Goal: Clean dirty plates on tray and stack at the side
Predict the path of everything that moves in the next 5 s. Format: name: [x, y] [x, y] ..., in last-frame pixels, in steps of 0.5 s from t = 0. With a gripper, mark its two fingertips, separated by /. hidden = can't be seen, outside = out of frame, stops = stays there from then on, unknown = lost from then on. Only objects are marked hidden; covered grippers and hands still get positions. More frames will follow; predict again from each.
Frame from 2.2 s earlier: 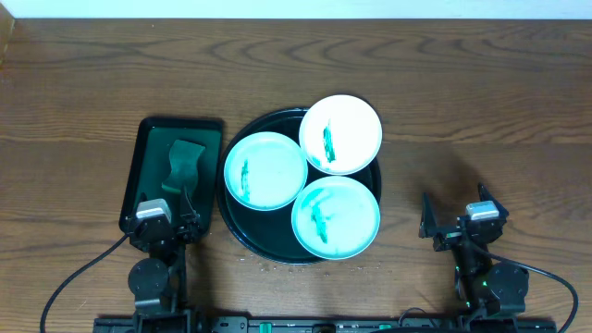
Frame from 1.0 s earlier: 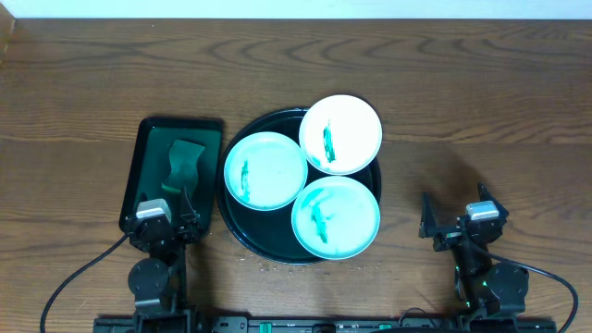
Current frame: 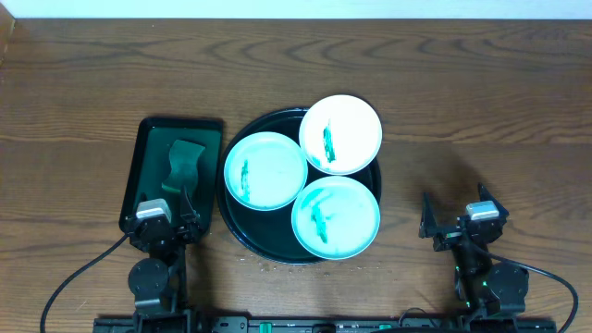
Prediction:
robot's left gripper: [146, 195]/[182, 188] [146, 195]/[182, 188] [146, 195]/[182, 188] [146, 195]/[182, 188] [146, 195]/[182, 188] [151, 198]/[186, 190] [136, 153]/[175, 146] [145, 139]/[183, 133] [152, 156]/[189, 150] [144, 166]/[179, 155] [146, 162]/[179, 150]
robot's right gripper: [425, 192]/[476, 184] [425, 192]/[476, 184] [425, 192]/[476, 184] [425, 192]/[476, 184] [425, 192]/[476, 184] [422, 191]/[473, 181] [420, 177]/[467, 165] [360, 112]/[402, 106] [301, 125]/[330, 122] [280, 159]/[304, 154] [295, 173]/[306, 172]

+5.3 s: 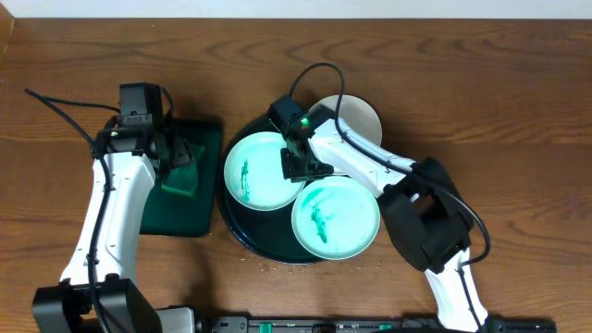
green sponge: [183, 167] [183, 167] [183, 167] [184, 168] [182, 168] [173, 164] [175, 163] [215, 170] [247, 182] [242, 178] [260, 177]
robot's left gripper: [146, 162]/[179, 150] [139, 166]/[172, 154] [151, 172]/[175, 167] [167, 166]/[187, 163] [190, 167]/[192, 167] [168, 151]/[170, 150] [165, 160]/[168, 159] [228, 162]/[231, 161] [246, 177]/[249, 176] [237, 178]/[239, 177] [268, 177]/[271, 177]
robot's right gripper: [299, 177]/[308, 176] [301, 171]/[301, 171] [300, 170]/[300, 170] stops

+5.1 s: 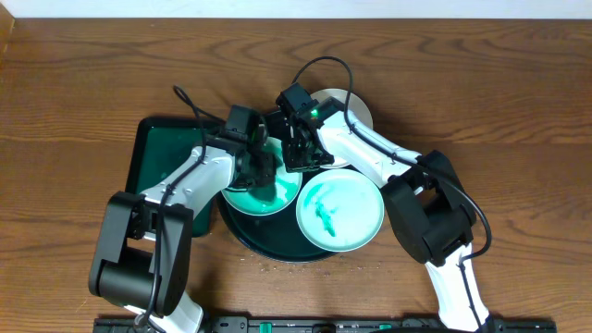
green sponge: [263, 178] [239, 167] [245, 173] [253, 179] [251, 172] [183, 139] [161, 137] stops
mint green plate: [261, 176] [259, 174] [260, 177] [260, 181] [260, 180] [259, 176] [257, 155] [262, 154] [268, 153] [261, 178] [260, 187]
robot's left gripper: [263, 176]/[265, 175] [229, 162]/[231, 161] [259, 162]/[261, 162] [238, 174]/[241, 174] [258, 167]/[260, 166] [172, 129]/[174, 128] [154, 130]/[157, 129] stops
robot's right gripper: [298, 167]/[298, 167] [297, 167]/[297, 167] [297, 167]/[297, 167] [296, 167]/[296, 167] [297, 168]/[297, 168] [297, 166]/[297, 166] [289, 135]/[289, 135] [294, 126]/[294, 126] [294, 141]/[294, 141] [292, 178]/[299, 176] [278, 167]/[294, 155]

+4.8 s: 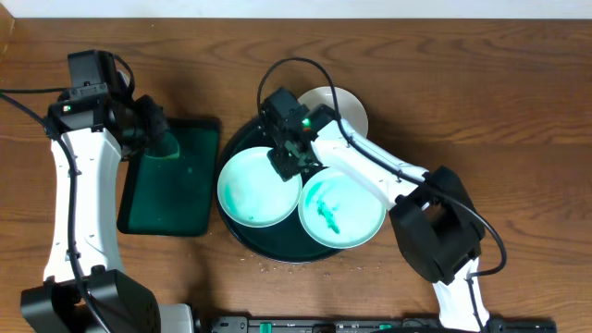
green sponge: [161, 137] [161, 137] [172, 150] [214, 165] [235, 188] [241, 187] [239, 189] [261, 190] [223, 155] [187, 166] [166, 172]
mint green plate: [260, 187] [260, 187] [260, 191] [257, 187] [257, 186] [257, 186] [257, 186] [258, 186] [257, 187] [262, 179] [276, 164]
mint green plate: [341, 207] [341, 207] [342, 209] [334, 221] stops
white plate: [327, 126] [327, 126] [330, 130] [340, 139] stops
robot's left gripper: [154, 130]/[157, 128] [154, 131]/[157, 129] [160, 143]/[163, 141] [214, 156]/[217, 155] [228, 184]/[230, 183] [250, 185]/[252, 184] [231, 184]/[233, 184] [264, 187]/[266, 187] [220, 143]/[222, 142] [165, 160]/[168, 159] [152, 164]/[155, 163]
robot's right gripper: [279, 170]/[295, 161] [267, 159]/[277, 147] [283, 162]/[283, 162] [290, 164]/[290, 164] [291, 166]/[291, 166] [291, 166]/[291, 166] [291, 166]/[291, 166] [290, 167]/[290, 167] [291, 184]/[298, 182] [296, 179]/[296, 179] [307, 138]/[307, 138]

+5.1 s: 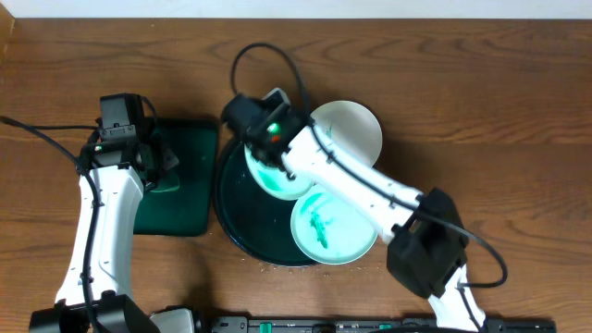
mint green plate: [281, 158] [276, 132] [278, 151] [413, 78] [447, 120] [421, 149] [416, 154] stops
mint green plate: [335, 222] [335, 222] [335, 222] [335, 222] [335, 222] [335, 222] [335, 222] [333, 223] [298, 207] [264, 193] [266, 199]
robot's right gripper: [307, 135]/[307, 135] [298, 121]/[298, 121] [309, 125]/[309, 125] [464, 82]/[464, 82] [483, 150]/[483, 150] [451, 170]/[456, 172] [400, 162]/[408, 163] [369, 211]/[375, 211] [346, 191]/[346, 191] [301, 181]/[302, 181] [298, 193]/[311, 189]

